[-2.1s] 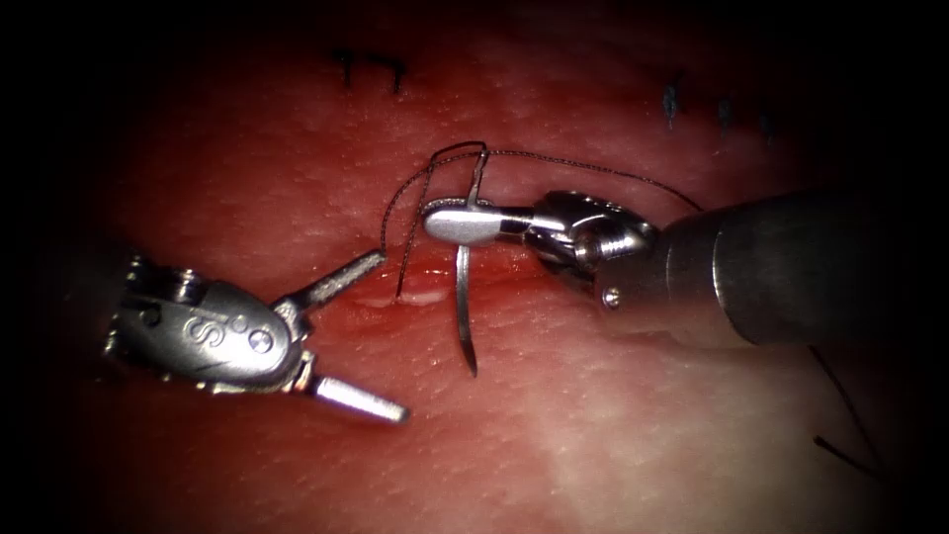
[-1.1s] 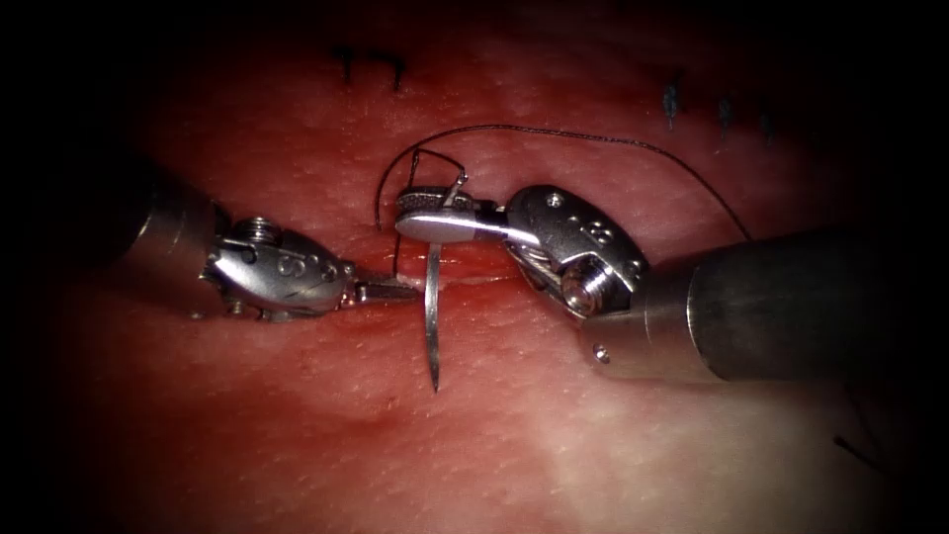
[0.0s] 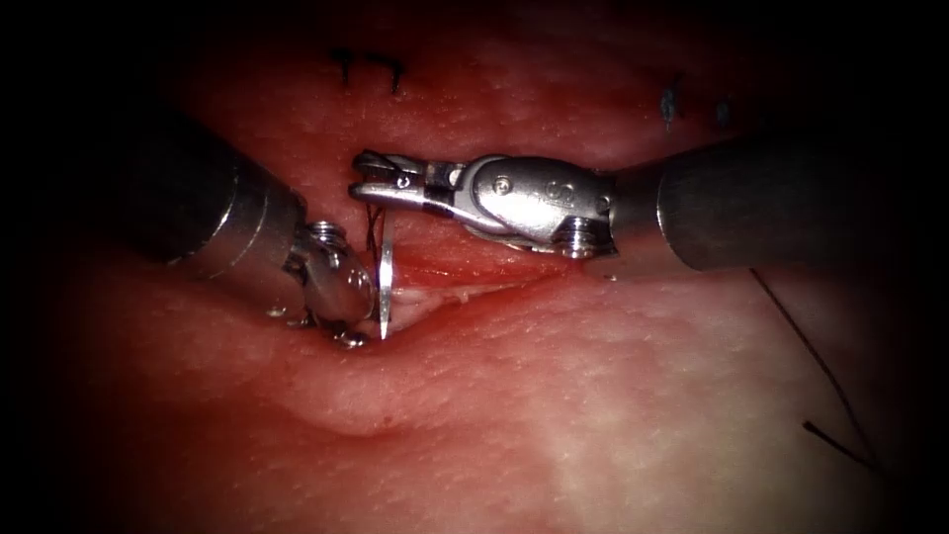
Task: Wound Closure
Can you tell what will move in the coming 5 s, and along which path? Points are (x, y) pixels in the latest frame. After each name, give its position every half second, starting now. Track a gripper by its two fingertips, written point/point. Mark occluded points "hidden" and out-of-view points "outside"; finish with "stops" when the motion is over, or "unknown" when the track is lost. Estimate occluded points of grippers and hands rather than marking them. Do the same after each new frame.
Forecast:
curved suture needle: (389, 268) (384, 293) (384, 302) (389, 292) (395, 276) (393, 265) (389, 256) (390, 249) (390, 248) (391, 258) (391, 273)
left gripper: (374, 313)/(368, 338) (370, 308)/(359, 341) (356, 284)/(345, 341) (365, 299)/(360, 379) (392, 344)/(397, 439) (400, 373)/(407, 468) (403, 397)/(409, 488) (403, 400)/(407, 491) stops
right gripper: (354, 160)/(350, 190) (348, 184)/(345, 214) (350, 205)/(347, 235) (355, 202)/(352, 231) (358, 187)/(357, 215) (354, 177)/(351, 204) (348, 168)/(344, 195) (348, 169)/(345, 193) (347, 169)/(343, 189) (350, 181)/(346, 200) (351, 196)/(347, 215)

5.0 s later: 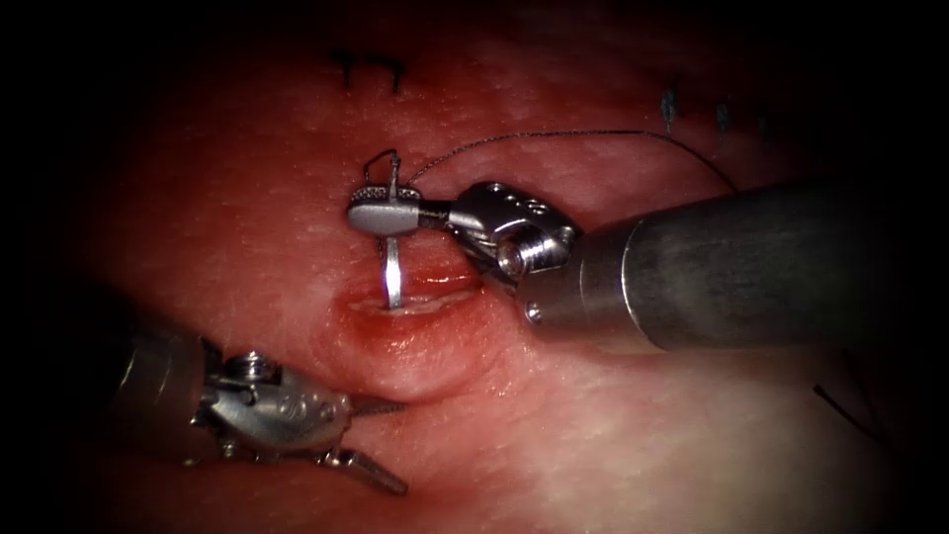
curved suture needle: (391, 273) (383, 291) (397, 308) (398, 322) (395, 332) (396, 339) (401, 345) (398, 360) (388, 382) (381, 381) (375, 347)
black suture thread: (632, 230) (629, 231) (634, 236) (632, 240) (629, 243) (630, 245) (630, 247) (624, 248) (614, 249) (607, 245) (604, 235)
left gripper: (406, 406)/(406, 492) (396, 414)/(405, 495) (387, 422)/(400, 499) (382, 430)/(394, 503) (378, 435)/(389, 507) (376, 440)/(388, 511) (375, 445)/(387, 515) (373, 451)/(385, 518) (369, 457)/(381, 522) (369, 452)/(379, 517) (377, 429)/(381, 501)
right gripper: (351, 196)/(347, 215) (332, 215)/(326, 234) (357, 232)/(352, 252) (357, 250)/(352, 267) (351, 274)/(347, 287) (352, 294)/(348, 305) (357, 303)/(354, 313) (357, 323)/(353, 331) (352, 351)/(347, 359) (349, 348)/(345, 365) (352, 297)/(348, 339)

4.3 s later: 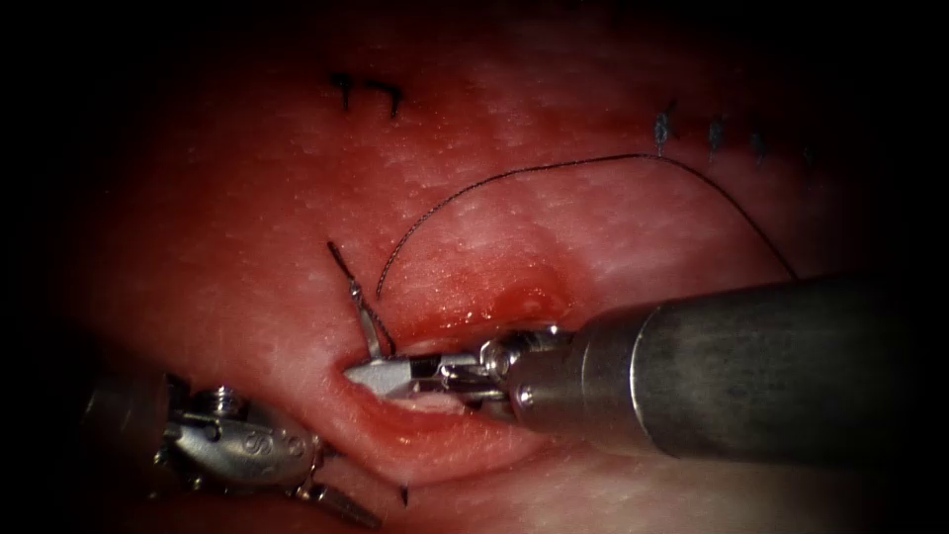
curved suture needle: (383, 395) (377, 360) (372, 326) (374, 285) (375, 284) (385, 287) (389, 315) (386, 352) (390, 365) (388, 366) (393, 383)
black suture thread: (608, 249) (605, 239) (602, 229) (608, 218) (608, 217) (614, 218) (615, 227) (608, 236) stops
left gripper: (366, 461)/(378, 524) (374, 438)/(380, 508) (381, 415)/(383, 492) (385, 399)/(384, 481) (387, 398)/(385, 481) (387, 401)/(386, 483) (380, 415)/(386, 490) (372, 429)/(384, 498) (370, 433)/(383, 500) (369, 433)/(381, 502) (371, 423)/(381, 494)
right gripper: (348, 368)/(344, 375) (351, 317)/(347, 349) (353, 266)/(350, 323) (360, 211)/(357, 285) (339, 207)/(336, 252) (343, 209)/(340, 236) (357, 238)/(351, 263) (354, 275)/(345, 300) (369, 306)/(363, 327) (370, 329)/(366, 343) (383, 329)/(377, 353)

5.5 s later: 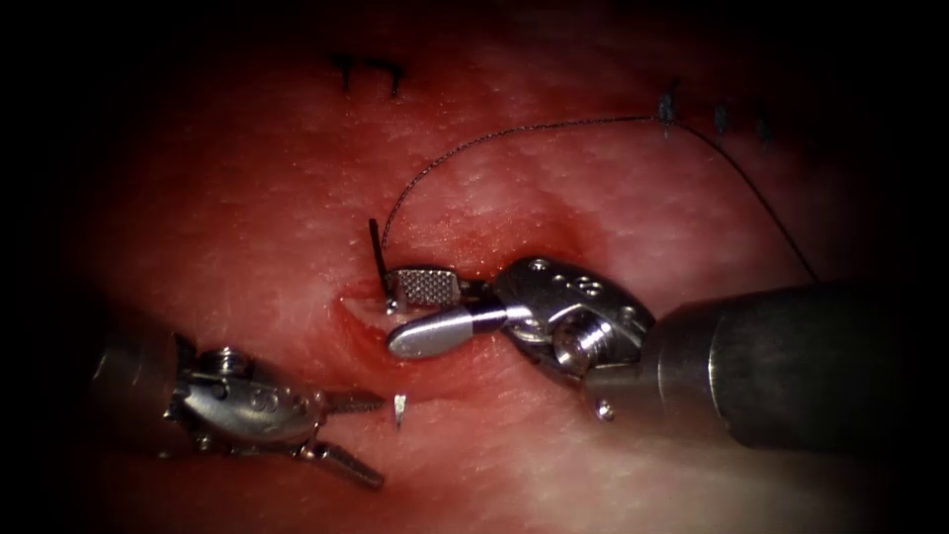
curved suture needle: (396, 360) (387, 286) (386, 280) (387, 288) (390, 306) (389, 329) (393, 349) (391, 314) (387, 282) stops
black suture thread: (611, 234) (614, 215) (613, 213) (613, 216) (615, 223) (614, 230) (615, 237) (613, 226) stops
left gripper: (383, 402)/(383, 484) (383, 398)/(383, 481) (383, 396)/(383, 480) (381, 400)/(382, 481) (378, 406)/(381, 485) (372, 420)/(379, 494) (368, 433)/(377, 504) (373, 414)/(378, 492) (379, 396)/(380, 480) stops
right gripper: (385, 283)/(389, 346) (387, 175)/(380, 249) (355, 162)/(346, 239) (348, 172)/(339, 232) (357, 196)/(350, 227) (358, 232)/(353, 245) (367, 258)/(363, 270) (389, 401)/(388, 413) (434, 353)/(439, 399) (383, 195)/(386, 257) (346, 190)/(343, 220)

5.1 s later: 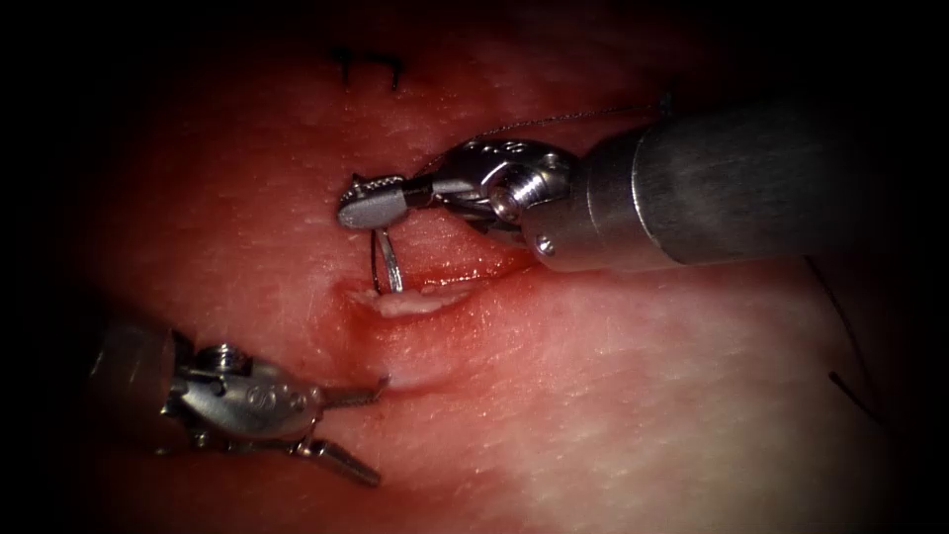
curved suture needle: (391, 283) (391, 310) (376, 367) (379, 355) (386, 331) (388, 329) (372, 343) (334, 354) (274, 334) (186, 311) (182, 290)
black suture thread: (611, 221) (608, 234) (608, 247) (611, 246) (613, 244) (615, 248) (614, 248) (610, 251) (591, 241) (554, 249) (489, 306)
left gripper: (378, 396)/(378, 481) (371, 406)/(377, 490) (369, 412)/(376, 491) (351, 385)/(353, 476) (360, 357)/(361, 434) (393, 340)/(399, 380) (387, 337)/(392, 361) (351, 339)/(349, 362) (297, 316)/(291, 350) (194, 291)/(188, 336) (108, 287)/(111, 330)
right gripper: (342, 194)/(338, 217) (346, 227)/(341, 237) (334, 287)/(329, 298) (380, 236)/(372, 256) (436, 183)/(427, 209) (474, 178)/(466, 204) (464, 207)/(458, 247) (390, 271)/(383, 344) (359, 300)/(352, 383) (400, 311)/(397, 339) (382, 408)/(371, 452)

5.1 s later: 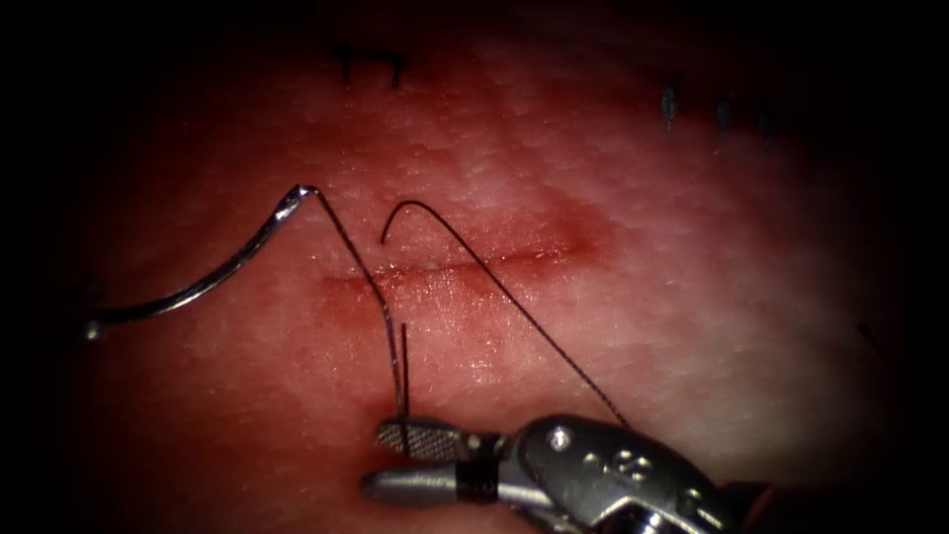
curved suture needle: (185, 286) (125, 131) (114, 139) hidden hidden hidden hidden hidden hidden hidden hidden
black suture thread: (474, 319) (444, 274) (432, 262) (423, 273) (415, 290) (408, 304) (390, 316) (363, 340) (374, 344) (401, 331) (429, 319)
left gripper: (92, 288)/(98, 329) (76, 124)/(88, 148) (62, 159)/(72, 183) outside outside outside outside outside outside outside outside
right gripper: (375, 432)/(362, 484) (416, 327)/(402, 408) (382, 339)/(377, 363) (378, 324)/(372, 360) (382, 303)/(372, 368) (388, 296)/(378, 365) (394, 399)/(391, 414) (390, 462)/(380, 515) (391, 389)/(371, 497) outside outside

